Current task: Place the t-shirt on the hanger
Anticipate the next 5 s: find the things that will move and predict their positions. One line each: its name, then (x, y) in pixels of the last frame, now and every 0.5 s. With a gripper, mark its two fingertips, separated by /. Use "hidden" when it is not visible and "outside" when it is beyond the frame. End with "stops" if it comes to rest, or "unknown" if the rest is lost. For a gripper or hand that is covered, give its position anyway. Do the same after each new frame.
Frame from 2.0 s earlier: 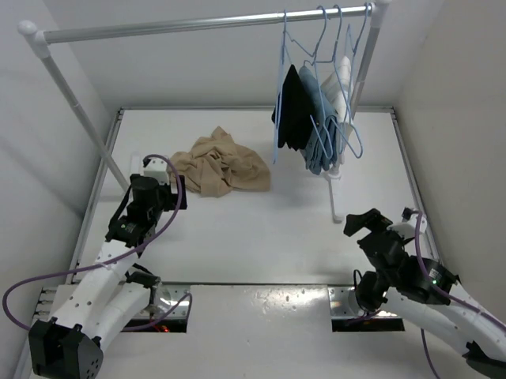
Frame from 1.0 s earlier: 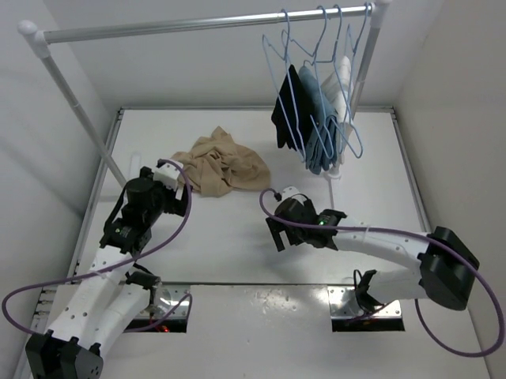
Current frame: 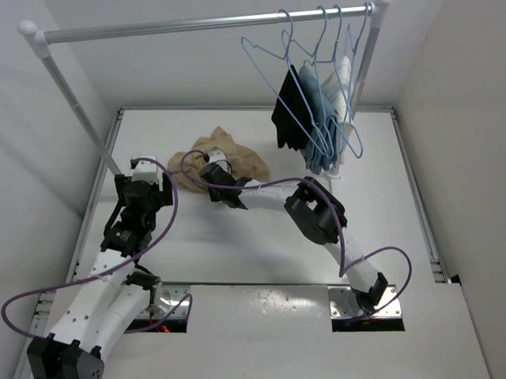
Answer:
tan t-shirt: (218, 163) (233, 185) (237, 193) (237, 195) (240, 196) (243, 194) (242, 195) (240, 197) stops
robot's left gripper: (132, 185)/(162, 184) (162, 191)/(185, 202) (194, 204)/(206, 226) (193, 201)/(202, 216) (185, 199)/(200, 215) (218, 203)/(223, 226) (220, 208)/(220, 208) (222, 194)/(222, 194) (214, 198)/(214, 198) (214, 198)/(214, 198) (213, 203)/(213, 203)
robot's right gripper: (215, 190)/(216, 190) (245, 241)/(247, 239) (254, 246)/(269, 234) (226, 223)/(240, 216) (258, 229)/(258, 228) (275, 235)/(276, 235) (277, 236)/(278, 235) (279, 243)/(300, 234) (249, 249)/(266, 227) (183, 180)/(196, 155) (250, 95)/(280, 87)

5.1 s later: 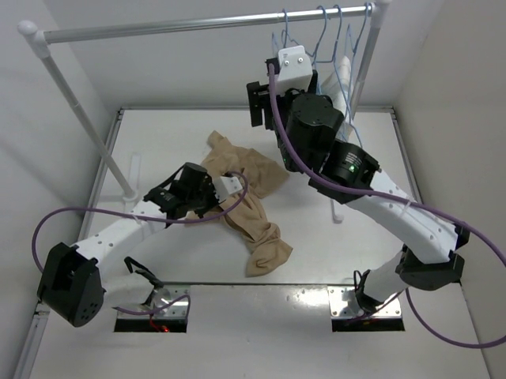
light blue wire hanger: (282, 85) (283, 85) (281, 84) (275, 84) (273, 109) (290, 172) (291, 205) (275, 211) (264, 198) (263, 198) (260, 206)
robot's left gripper: (213, 202)/(213, 202) (213, 203)/(213, 203) (213, 202)/(213, 202) (213, 202)/(213, 202) (213, 202)/(213, 202) (217, 187)/(217, 187) (219, 177)/(219, 177) (218, 177)/(218, 177) (218, 179)/(218, 179) (225, 175)/(225, 175) (238, 176)/(238, 176)
robot's right gripper: (259, 90)/(291, 83) (280, 91)/(309, 87) (290, 93)/(292, 93) (282, 84)/(283, 84) (287, 117)/(288, 116) (302, 184)/(303, 183) (301, 218)/(302, 217) (276, 210)/(277, 209) (275, 199)/(276, 198) (271, 201)/(272, 201) (267, 202)/(267, 201)

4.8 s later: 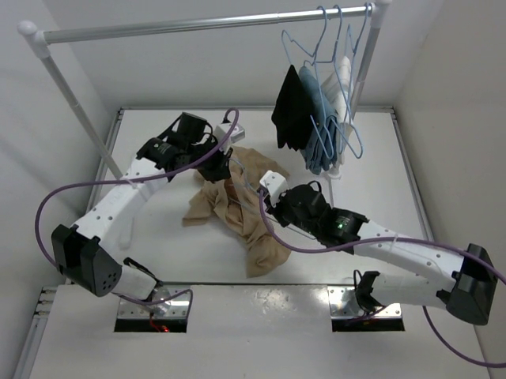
tan t-shirt: (239, 201) (237, 197) (230, 199) (231, 201) (231, 201) (230, 201) (228, 201) (228, 201) stops
light blue wire hanger: (261, 205) (257, 208) (248, 214) (247, 213) (246, 214) (245, 215) (238, 207) (233, 194) (230, 190) (229, 193) (226, 206)
robot's left gripper: (231, 176)/(231, 176) (245, 180)/(245, 180) (241, 175)/(251, 191) (210, 151)/(220, 179) (212, 188)/(206, 214) (219, 206)/(218, 207) (217, 204)/(216, 205) (209, 199)/(209, 200) (208, 199)/(209, 199) (208, 199)/(209, 199) (200, 206)/(200, 207)
robot's right gripper: (267, 203)/(268, 202) (264, 207)/(265, 206) (261, 214)/(261, 213) (258, 217)/(259, 216) (257, 218)/(258, 217) (254, 218)/(255, 217) (248, 211)/(269, 194) (244, 207)/(252, 203) (241, 232)/(254, 226) (244, 229)/(253, 226) (276, 228)/(277, 228)

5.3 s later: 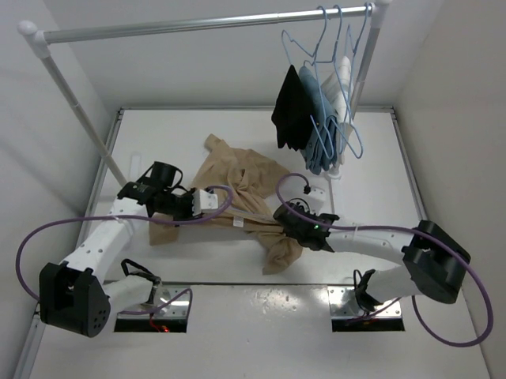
tan t-shirt: (233, 200) (234, 200) (238, 201) (243, 202) (247, 206) (255, 210) (264, 203) (259, 180) (250, 155) (242, 140) (260, 139)
light blue wire hanger: (224, 212) (227, 213) (236, 214) (243, 213) (246, 211) (257, 202) (264, 175) (256, 145) (255, 119) (253, 101) (279, 82)
robot's left gripper: (202, 217)/(202, 218) (199, 215)/(199, 216) (220, 216)/(220, 217) (231, 217)/(231, 218) (237, 216)/(237, 217) (229, 201)/(229, 205) (219, 159)/(229, 188) (206, 132)/(225, 159) (200, 131)/(222, 156) (201, 135)/(222, 159) (201, 138)/(222, 162)
robot's right gripper: (290, 225)/(291, 225) (293, 220)/(294, 220) (264, 208)/(265, 208) (256, 206)/(273, 192) (257, 217)/(272, 197) (260, 210)/(261, 209) (269, 188)/(270, 187) (261, 151)/(263, 150) (269, 124)/(271, 123) (258, 99)/(259, 98) (289, 62)/(291, 62)

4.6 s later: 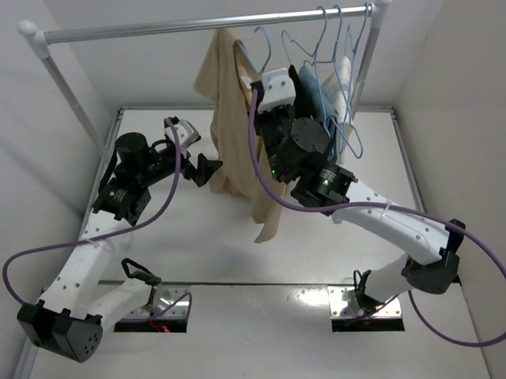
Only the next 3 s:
tan t-shirt: (245, 134) (263, 140) (273, 142) (282, 140) stops
light blue wire hanger: (259, 92) (283, 80) (298, 73) (302, 79) stops
robot's left gripper: (201, 137)/(222, 161) (201, 138)/(222, 162) (201, 139)/(222, 163) (202, 142)/(222, 166) (203, 142)/(223, 167) (191, 159)/(214, 177) (186, 184)/(209, 200)
robot's right gripper: (264, 89)/(266, 88) (295, 64)/(297, 64) (306, 68)/(308, 68) (295, 87)/(317, 83) (281, 84)/(313, 71) (261, 220)/(277, 208) (288, 237)/(308, 237)

